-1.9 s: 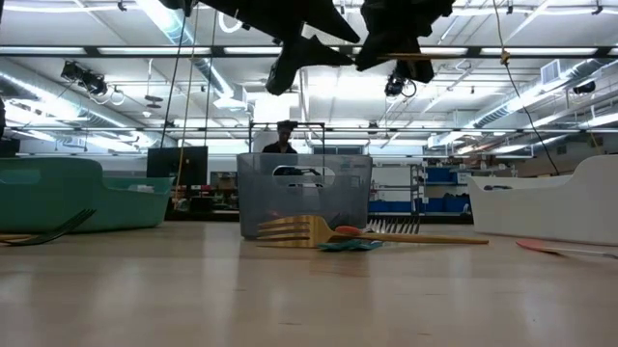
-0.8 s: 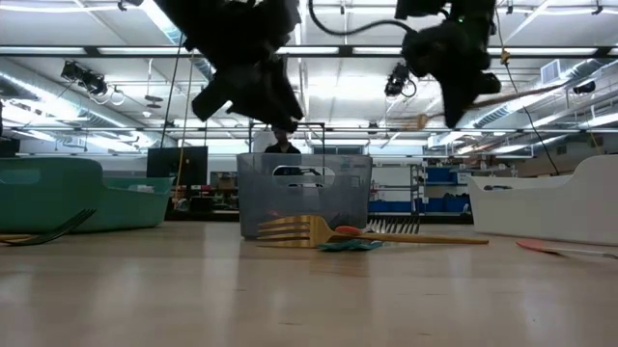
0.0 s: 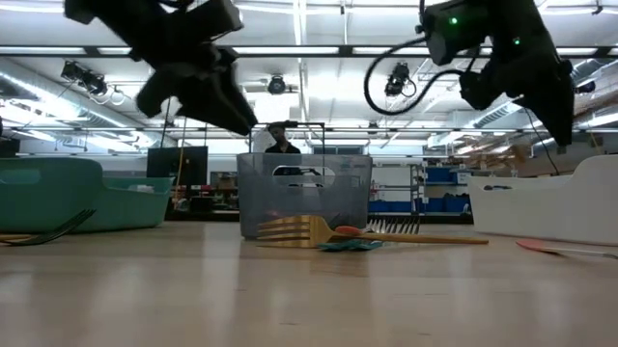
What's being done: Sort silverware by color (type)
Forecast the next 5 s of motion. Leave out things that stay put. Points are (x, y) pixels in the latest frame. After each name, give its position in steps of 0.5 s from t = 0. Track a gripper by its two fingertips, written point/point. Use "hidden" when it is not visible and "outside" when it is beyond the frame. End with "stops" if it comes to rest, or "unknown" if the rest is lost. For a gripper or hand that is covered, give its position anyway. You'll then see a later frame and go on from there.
gold fork: (543, 147) (548, 176) hidden hidden hidden hidden hidden hidden hidden hidden hidden
robot's left gripper: (257, 123)/(251, 132) (233, 110)/(227, 114) (231, 107)/(225, 111) (230, 108)/(224, 112) (219, 121)/(213, 124) (200, 140)/(194, 140) (177, 144)/(170, 134) (105, 158)/(100, 141) outside outside outside
robot's right gripper: (569, 144)/(569, 144) (574, 181)/(575, 181) (562, 197)/(563, 197) (567, 197)/(569, 196) (529, 163)/(532, 162) (496, 149)/(499, 149) (427, 120)/(428, 124) (390, 71)/(391, 78) (368, 47)/(370, 58) (369, 41)/(370, 54) (375, 60)/(376, 71)

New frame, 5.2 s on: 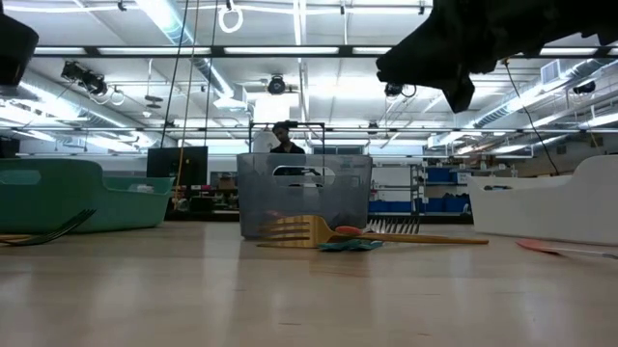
black fork: (34, 233) (34, 233) (34, 233) (35, 234) (42, 234) (48, 228) (61, 167) (73, 134) (84, 120) (99, 128) (107, 133)
robot's left gripper: outside outside outside outside outside outside (24, 172)/(24, 171) (65, 139)/(66, 139) (85, 125)/(85, 125) (93, 128)/(94, 128) (104, 135)/(104, 135)

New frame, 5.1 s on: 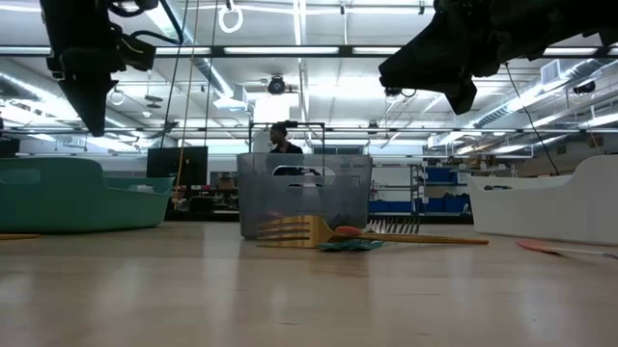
black fork: (108, 134) (89, 160) (97, 170) hidden hidden hidden hidden hidden hidden hidden hidden
green plastic basket: (75, 196) (75, 196) (75, 196) (71, 196) (73, 196) (76, 196) (77, 196) (86, 196) (92, 196) stops
robot's left gripper: (101, 136)/(101, 136) (79, 164)/(79, 164) (97, 171)/(98, 171) (85, 196)/(85, 196) (91, 197)/(92, 197) (102, 196)/(109, 196) (121, 183)/(128, 181) (118, 203)/(123, 201) (143, 190)/(148, 186) (178, 128)/(181, 122) (189, 101)/(191, 93)
robot's right gripper: (380, 73)/(381, 83) (382, 71)/(383, 81) (382, 70)/(383, 80) (384, 68)/(385, 78) (384, 68)/(385, 78) (384, 68)/(385, 78) (384, 68)/(385, 78) (383, 66)/(384, 76) (384, 66)/(384, 76) (384, 67)/(385, 78) (400, 96)/(400, 105)

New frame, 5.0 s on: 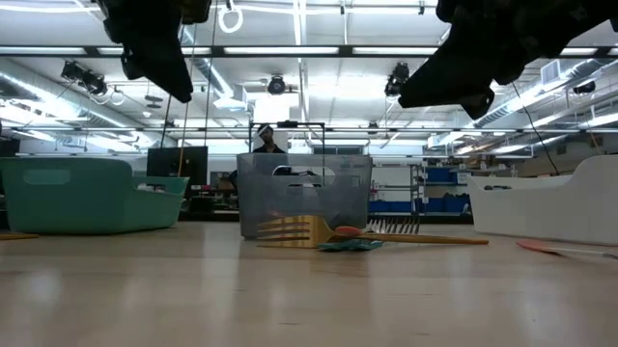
gray translucent bin: (304, 196) (303, 196) (297, 196) (287, 196) (284, 196) (283, 196) (280, 196) stops
red-handled fork: (363, 229) (363, 229) (363, 229) (363, 229) (363, 229) (363, 229) (362, 229) (359, 230) (354, 226) (361, 205) (380, 165)
robot's left gripper: (189, 101)/(191, 93) (201, 88)/(202, 79) (184, 82)/(183, 71) (174, 90)/(172, 80) (174, 90)/(171, 81) (171, 92)/(167, 83) (120, 96)/(112, 82) stops
robot's right gripper: (400, 96)/(400, 105) (387, 164)/(388, 169) (357, 205)/(361, 206) (364, 218)/(365, 218) (379, 196)/(371, 192) (376, 223)/(363, 217) (371, 226)/(358, 221) (372, 236)/(364, 234) (369, 230)/(366, 229) (371, 209)/(368, 208) (383, 166)/(380, 165)

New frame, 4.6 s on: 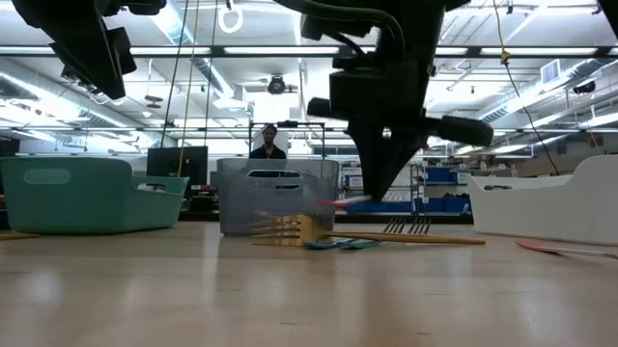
red-handled fork: (363, 200) (384, 156) (329, 130) (315, 150) (300, 171) (286, 191) hidden hidden hidden hidden hidden
robot's left gripper: (120, 97)/(112, 83) (120, 97)/(112, 83) (117, 102)/(110, 90) (131, 121)/(125, 120) (126, 123)/(121, 123) (120, 125)/(114, 124) (121, 124)/(115, 124) (98, 128)/(90, 125) (73, 130)/(67, 124) (47, 133)/(45, 128) (1, 145)/outside
robot's right gripper: (374, 200)/(371, 199) (380, 159)/(378, 159) (337, 136)/(336, 136) (285, 140)/(286, 140) (278, 169)/(279, 170) (272, 189)/(272, 189) (278, 197)/(283, 201) (276, 171)/(286, 180) (275, 122)/(282, 130) (270, 99)/(276, 107) (269, 104)/(276, 112)

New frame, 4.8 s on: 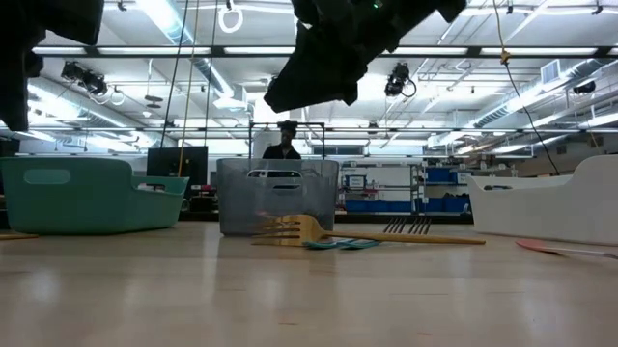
gold fork: (14, 236) (14, 236) (14, 236) (14, 236) (14, 236) (11, 236) (4, 237) hidden hidden hidden (60, 175)
robot's left gripper: (18, 131)/(16, 125) outside outside outside outside outside outside outside outside outside outside
robot's right gripper: (268, 101)/(274, 109) (275, 105)/(282, 114) (273, 75)/(281, 85) (272, 70)/(280, 80) (272, 68)/(279, 80) (272, 69)/(280, 80) (272, 69)/(280, 80) (272, 69)/(280, 79) (283, 86)/(289, 94) (294, 102)/(298, 107) (284, 83)/(287, 98)

